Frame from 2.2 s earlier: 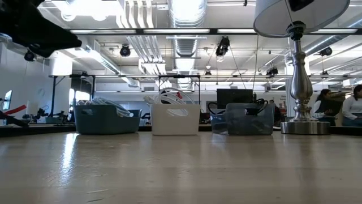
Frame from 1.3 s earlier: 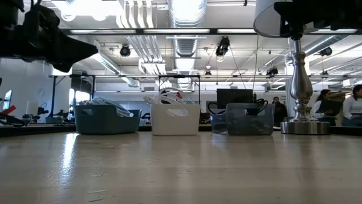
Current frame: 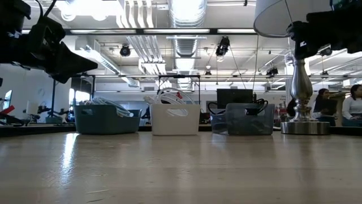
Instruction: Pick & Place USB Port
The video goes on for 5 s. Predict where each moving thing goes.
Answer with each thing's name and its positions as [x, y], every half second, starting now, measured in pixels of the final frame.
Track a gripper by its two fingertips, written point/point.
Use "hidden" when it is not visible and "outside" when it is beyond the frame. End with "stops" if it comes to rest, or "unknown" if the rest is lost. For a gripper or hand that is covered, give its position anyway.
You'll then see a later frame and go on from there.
robot's right gripper: [304, 19]/[292, 26] [314, 33]/[302, 38] [313, 39]/[301, 44] stops

